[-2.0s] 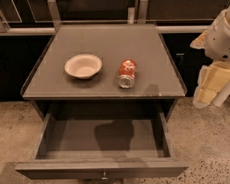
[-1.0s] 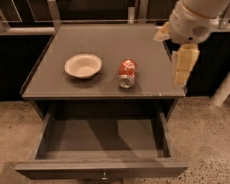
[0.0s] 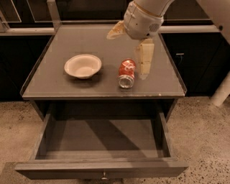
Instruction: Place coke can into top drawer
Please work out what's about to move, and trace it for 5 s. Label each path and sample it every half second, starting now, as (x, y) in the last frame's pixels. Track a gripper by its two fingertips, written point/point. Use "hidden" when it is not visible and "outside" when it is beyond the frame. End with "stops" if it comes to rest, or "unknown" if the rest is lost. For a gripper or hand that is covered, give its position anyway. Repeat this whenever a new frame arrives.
red coke can: (127, 73) (127, 73) (127, 73) (127, 73) (127, 73) (126, 73) (123, 72) (120, 70) (112, 66) stops
robot gripper with yellow fingers: (108, 37)/(143, 78) (110, 39)/(149, 78) (111, 39)/(151, 77) (109, 41)/(148, 77) (105, 44)/(142, 77) (101, 47)/(137, 78) (98, 49)/(132, 80) (99, 51)/(127, 78) (102, 60)/(116, 74) (102, 60)/(115, 74) (102, 60)/(114, 73)

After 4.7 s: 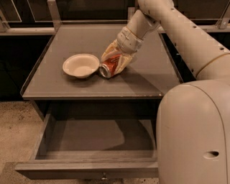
red coke can: (112, 65) (111, 65) (111, 66) (107, 73) (92, 90) (94, 107) (109, 122) (125, 132) (128, 132) (129, 129) (130, 128)
robot gripper with yellow fingers: (102, 60)/(115, 74) (101, 59)/(114, 73) (101, 59)/(114, 74) (96, 66)/(111, 81) (79, 86)/(99, 98) (80, 103)/(102, 116) (95, 114)/(114, 134) (112, 119)/(124, 145) (115, 119)/(126, 144) (120, 116)/(126, 140) (124, 117)/(127, 138)

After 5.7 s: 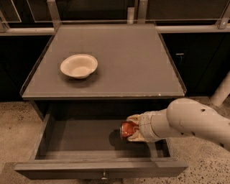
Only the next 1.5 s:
red coke can: (132, 130) (133, 134) (134, 135) (134, 138)
robot gripper with yellow fingers: (127, 119)/(128, 139) (128, 123)/(129, 142) (129, 124)/(130, 143) (129, 126)/(130, 146)

